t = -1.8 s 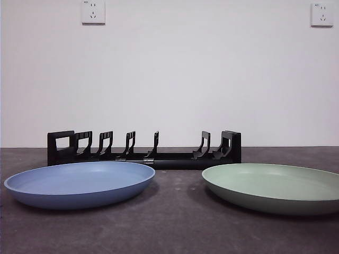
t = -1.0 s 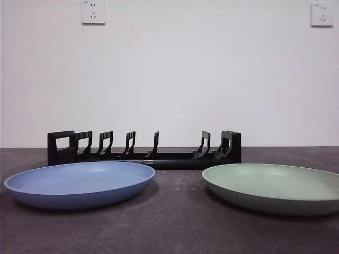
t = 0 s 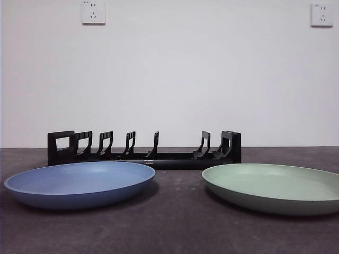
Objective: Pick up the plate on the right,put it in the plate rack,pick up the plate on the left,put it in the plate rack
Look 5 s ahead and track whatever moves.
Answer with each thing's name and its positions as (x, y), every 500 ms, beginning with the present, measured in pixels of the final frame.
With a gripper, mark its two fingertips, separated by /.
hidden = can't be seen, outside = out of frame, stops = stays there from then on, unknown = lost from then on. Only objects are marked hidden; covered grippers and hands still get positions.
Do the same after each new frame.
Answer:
green plate: (278, 189) (278, 189) (278, 189) (278, 189) (278, 189) (278, 189) (278, 189) (278, 189) (275, 189) (268, 164) (247, 96)
right gripper: outside outside outside outside (336, 30)/(338, 32) (322, 93)/(338, 99) (311, 145)/(338, 153) (316, 174)/(338, 181) (322, 185)/(333, 189) (318, 158)/(322, 161) (296, 92)/(301, 96)

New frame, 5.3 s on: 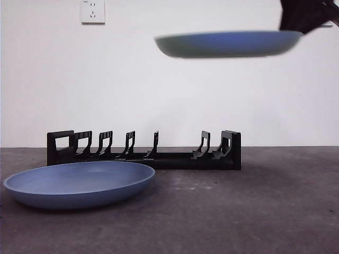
green plate: (229, 44) (201, 22) (197, 17) (195, 16) (183, 21) (159, 30) (136, 27) (111, 37) (100, 72) (96, 97) (94, 114)
left gripper: outside (133, 9)/(137, 2) (134, 20)/(138, 8) (136, 16)/(138, 12) (136, 16)/(137, 13) (132, 19)/(132, 16) (130, 21)/(129, 17) outside (100, 43)/(96, 42) (98, 70)/(95, 70) (99, 91)/(96, 90)
right gripper: (279, 44)/(283, 48) (252, 33)/(256, 37) (248, 32)/(251, 37) (247, 32)/(250, 37) (239, 28)/(245, 36) (230, 14)/(240, 22) (230, 0)/(240, 2) outside outside outside outside

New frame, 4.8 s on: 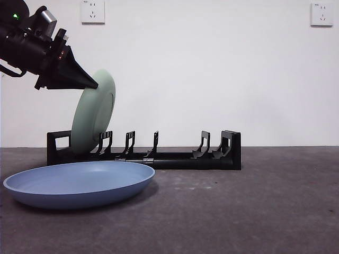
green plate: (93, 112) (95, 118) (98, 120) stops
blue plate: (80, 185) (80, 185) (80, 185) (80, 185) (80, 185) (80, 185) (80, 185) (80, 185) (78, 185) (83, 166) (143, 49)
left gripper: (97, 86)/(94, 86) (101, 98)/(98, 98) (102, 91)/(91, 95) (96, 52)/(87, 58) outside outside outside outside outside outside outside
right gripper: outside outside outside outside (158, 101)/(177, 112) (152, 129)/(171, 138) (142, 154)/(162, 160) (139, 164)/(158, 170) (141, 174)/(149, 177) (150, 155)/(153, 157) (202, 52)/(206, 56)

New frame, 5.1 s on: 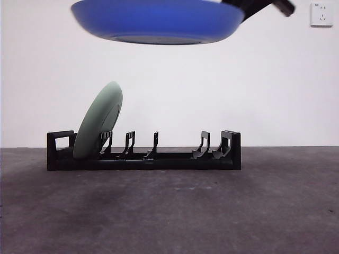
blue plate: (158, 20) (161, 9) (158, 9) (156, 12) (155, 21) (155, 34) (152, 83) (144, 116) (150, 123) stops
left gripper: outside outside (91, 5)/(94, 0) (93, 4)/(95, 1) outside (159, 5)/(156, 5) (160, 70)/(157, 70) (154, 106)/(151, 105) (156, 110)/(145, 112) (153, 60)/(140, 65) outside
right gripper: (216, 26)/(219, 31) (223, 27)/(226, 32) (220, 26)/(224, 31) (218, 20)/(224, 24) (217, 0)/(231, 2) outside outside outside outside outside outside

